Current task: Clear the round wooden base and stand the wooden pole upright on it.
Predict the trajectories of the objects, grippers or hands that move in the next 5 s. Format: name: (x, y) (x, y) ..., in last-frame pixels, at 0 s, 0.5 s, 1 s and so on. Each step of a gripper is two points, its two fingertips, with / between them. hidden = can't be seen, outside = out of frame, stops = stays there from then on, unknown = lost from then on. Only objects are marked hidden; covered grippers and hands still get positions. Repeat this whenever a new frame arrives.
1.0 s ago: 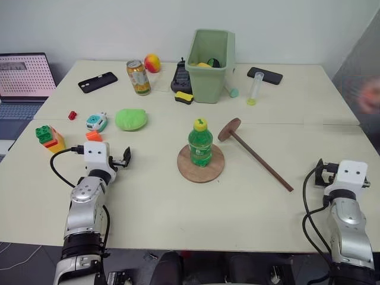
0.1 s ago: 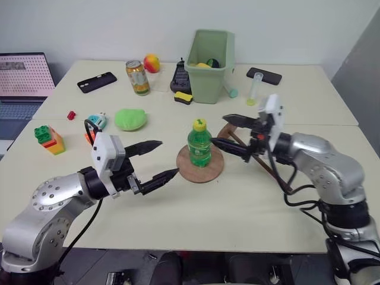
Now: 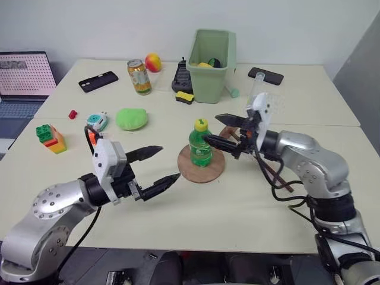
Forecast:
green plastic bottle with yellow cap: (201, 144) (197, 143) (202, 129) (244, 81) (287, 98) (293, 102) (299, 106) (300, 107) (295, 107) stops
wooden pole with disc top: (249, 148) (249, 148) (249, 148) (249, 148) (249, 148) (249, 148) (249, 148) (249, 148) (249, 148) (241, 126) (215, 76)
left gripper: (163, 148)/(180, 174) (160, 146)/(179, 171) (160, 138)/(182, 163) (180, 110)/(202, 136) (214, 106)/(234, 132) (201, 125)/(220, 151) (188, 143)/(206, 169) (181, 152)/(202, 178) (185, 153)/(206, 180) (185, 156)/(205, 185) (171, 165)/(192, 190)
right gripper: (202, 137)/(215, 117) (193, 130)/(204, 116) (195, 111)/(206, 101) (243, 59)/(255, 50) (278, 83)/(289, 76) (258, 103)/(270, 93) (238, 123)/(251, 109) (238, 143)/(249, 128) (234, 149)/(243, 136) (229, 125)/(234, 118) (204, 78)/(209, 72)

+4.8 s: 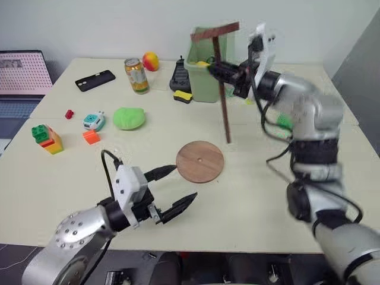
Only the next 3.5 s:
wooden pole with disc top: (220, 66) (209, 89) (199, 98) (194, 98) (196, 99) (200, 106) (201, 111) (199, 114)
left gripper: (177, 166)/(198, 193) (161, 164)/(185, 184) (154, 164)/(179, 183) (153, 165)/(178, 184) (154, 164)/(179, 183) (153, 166)/(178, 185) (154, 164)/(179, 183) (156, 159)/(181, 179)
right gripper: (208, 69)/(213, 62) (198, 91)/(204, 87) (189, 101)/(195, 97) (184, 102)/(190, 97) (186, 102)/(192, 97) (189, 110)/(196, 106) (191, 137)/(200, 130) (191, 153)/(202, 141)

